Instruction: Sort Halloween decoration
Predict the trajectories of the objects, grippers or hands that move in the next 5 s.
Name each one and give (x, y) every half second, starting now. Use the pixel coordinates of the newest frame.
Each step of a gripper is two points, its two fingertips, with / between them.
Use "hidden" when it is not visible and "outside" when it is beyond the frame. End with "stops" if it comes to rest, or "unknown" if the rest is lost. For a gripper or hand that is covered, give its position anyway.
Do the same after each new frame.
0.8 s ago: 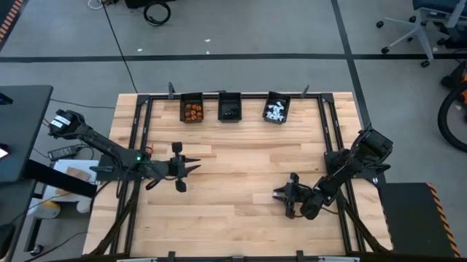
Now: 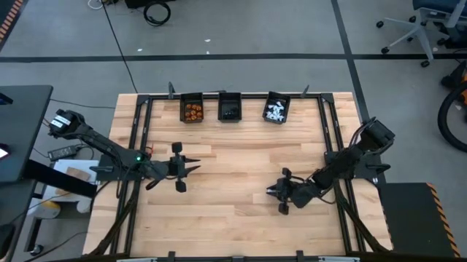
small white ghost decoration: (271, 191) hidden hidden hidden hidden (272, 112) stops
robot's left gripper: (200, 162)/(200, 165) (198, 163)/(198, 166) (196, 163)/(196, 166) (196, 162)/(196, 166) (196, 162)/(196, 166) (196, 163)/(196, 166) (192, 156)/(193, 159) (187, 150)/(187, 151) (181, 149)/(181, 150) (179, 153)/(179, 153) (180, 158)/(180, 158)
robot's right gripper: (267, 193)/(267, 189) (245, 173)/(246, 170) (242, 142)/(244, 139) (259, 116)/(261, 114) (276, 105)/(279, 104) (273, 108)/(277, 105) (282, 108)/(285, 105) (293, 108)/(296, 106) (303, 108)/(305, 106) (300, 115)/(302, 112) (306, 109)/(309, 105)

